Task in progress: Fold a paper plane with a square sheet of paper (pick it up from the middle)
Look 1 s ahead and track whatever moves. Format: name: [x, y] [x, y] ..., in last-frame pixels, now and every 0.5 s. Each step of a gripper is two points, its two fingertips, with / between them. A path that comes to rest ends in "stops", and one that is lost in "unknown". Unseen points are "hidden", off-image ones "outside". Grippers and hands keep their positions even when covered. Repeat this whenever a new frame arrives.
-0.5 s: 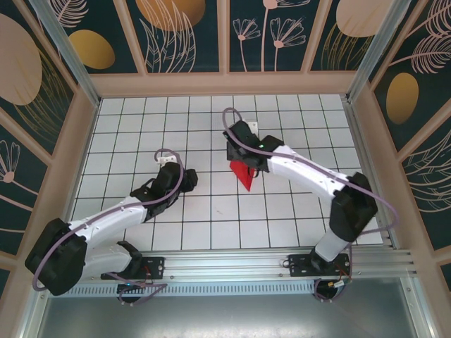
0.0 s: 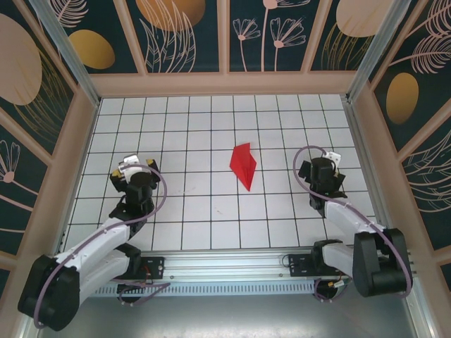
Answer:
robot's left gripper: [120, 170]/[146, 162] [118, 164]/[144, 159] [113, 157]/[138, 150]
robot's right gripper: [310, 164]/[333, 173] [298, 153]/[322, 156] [304, 152]/[327, 155]

